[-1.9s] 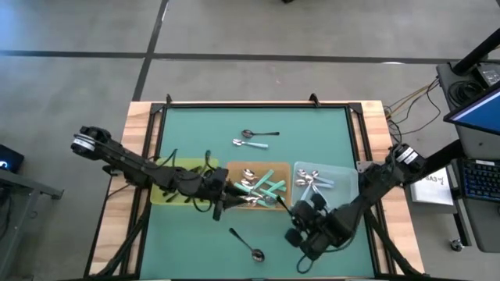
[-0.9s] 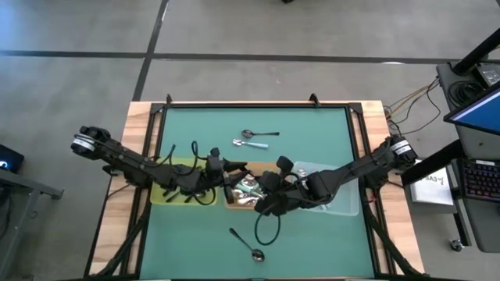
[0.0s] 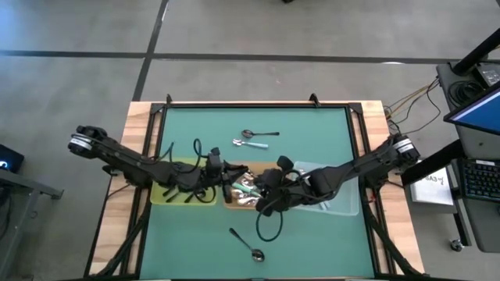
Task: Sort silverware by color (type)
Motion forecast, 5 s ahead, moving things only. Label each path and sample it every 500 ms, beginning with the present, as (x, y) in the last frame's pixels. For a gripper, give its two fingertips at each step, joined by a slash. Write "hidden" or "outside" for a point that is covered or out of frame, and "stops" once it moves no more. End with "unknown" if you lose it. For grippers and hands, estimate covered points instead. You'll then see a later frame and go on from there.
black spoon: (257, 179) (197, 180) (189, 184) (184, 189) (184, 194) stops
black spoon: (248, 245) (248, 245) (248, 245) (248, 245) (248, 245) (248, 245) (248, 245) (248, 244) (245, 241) (239, 234) (238, 215)
robot's left gripper: (248, 168)/(248, 168) (207, 168)/(207, 168) (180, 171)/(180, 171) (181, 180)/(182, 183) (197, 199)/(195, 205) (197, 199)/(195, 204) (196, 199)/(195, 204) (195, 198)/(194, 204) (195, 198)/(194, 204) (197, 198)/(195, 204) (215, 194)/(214, 201)
robot's right gripper: (254, 182)/(258, 176) (257, 195)/(260, 189) (259, 216)/(263, 212) (260, 233)/(264, 229) (256, 245)/(260, 242) (246, 250)/(250, 247) (243, 253)/(246, 247) (246, 240)/(250, 234) (250, 244)/(253, 239) (251, 242)/(251, 242) (243, 216)/(243, 215)

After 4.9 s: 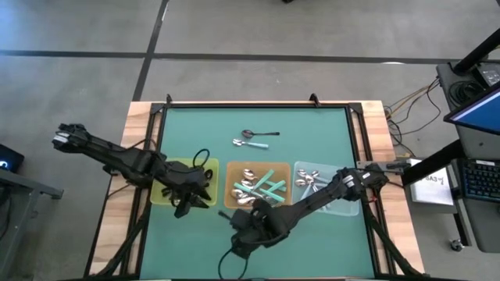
black spoon: (236, 225) (245, 174) (248, 158) (251, 149) (248, 151) (245, 157) (243, 156) (227, 163) (204, 174) (189, 183) (186, 183)
robot's left gripper: (210, 201)/(208, 207) (225, 152)/(226, 159) (235, 147)/(238, 154) (231, 142)/(233, 146) (231, 141)/(233, 146) (231, 142)/(232, 145) (233, 146)/(233, 146) (220, 140)/(220, 140) (188, 150)/(188, 150) (192, 167)/(193, 168) (206, 152)/(209, 157)
robot's right gripper: (241, 225)/(241, 224) (251, 176)/(251, 176) (250, 157)/(250, 157) (255, 149)/(255, 149) (252, 151)/(252, 151) (245, 154)/(245, 154) (245, 157)/(245, 156) (255, 155)/(256, 154) (274, 144)/(274, 143) (281, 135)/(281, 134) (271, 127)/(272, 126)

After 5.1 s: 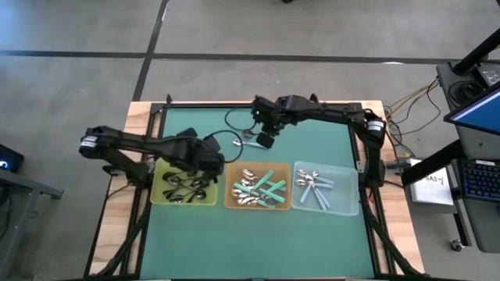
black spoon: (259, 133) (259, 133) (259, 133) (259, 133) (259, 132) (251, 116) (244, 114) (237, 117) (231, 119) (217, 128) (193, 160)
robot's left gripper: (205, 149)/(208, 154) (192, 125)/(196, 128) (184, 104)/(189, 108) (183, 103)/(188, 106) (183, 104)/(188, 107) (208, 118)/(212, 121) (217, 112)/(220, 115) (222, 104)/(225, 107) (224, 106)/(224, 106) (221, 114)/(221, 114) (193, 147)/(193, 147)
robot's right gripper: (267, 128)/(268, 126) (262, 124)/(266, 119) (262, 134)/(264, 128) (263, 135)/(264, 130) (264, 133)/(264, 133) (257, 120)/(257, 120) (235, 111)/(235, 111) (226, 116)/(226, 116) (226, 113)/(226, 113) (235, 111)/(236, 110) (254, 123)/(256, 118)

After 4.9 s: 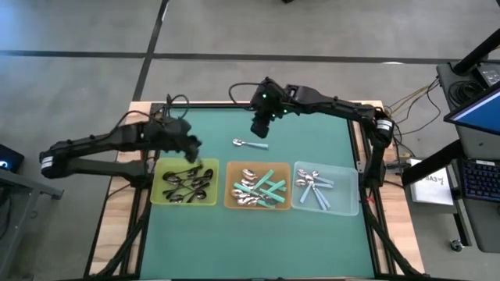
black spoon: (195, 158) (187, 169) (190, 171) (194, 173) stops
blue-handled spoon: (250, 144) (250, 144) (250, 144) (250, 144) (252, 144) (256, 144) (265, 141) (297, 172) (313, 181) (317, 191) (318, 192)
robot's left gripper: (203, 141)/(203, 142) (179, 159)/(180, 159) (191, 166)/(194, 170) (162, 164)/(165, 169) (176, 158)/(179, 162) (185, 153)/(189, 157) (187, 150)/(191, 153) (186, 152)/(189, 155) (189, 152)/(192, 155) (182, 151)/(184, 154) (186, 151)/(187, 153)
robot's right gripper: (252, 119)/(254, 115) (260, 134)/(262, 130) (257, 136)/(260, 131) (255, 145)/(256, 142) (256, 146)/(257, 143) (258, 146)/(258, 145) (272, 144)/(273, 144) (304, 174)/(305, 173) (319, 182)/(321, 178) (315, 165)/(320, 158) (309, 158)/(315, 151)

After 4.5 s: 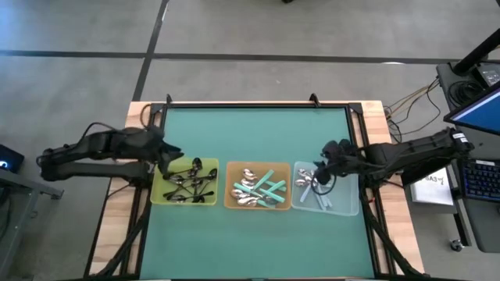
robot's left gripper: (182, 151)/(184, 154) (186, 151)/(187, 153) (197, 156)/(197, 159) (197, 155)/(197, 158) (200, 159)/(200, 163) (201, 162)/(201, 166) (201, 162)/(201, 166) (197, 158)/(196, 162) stops
robot's right gripper: (315, 165)/(320, 158) (309, 158)/(315, 151) (306, 163)/(310, 158) (308, 158)/(312, 155) (305, 160)/(308, 156) (305, 162)/(307, 157) (305, 162)/(307, 157) (311, 161)/(313, 156) (316, 156)/(317, 151) stops

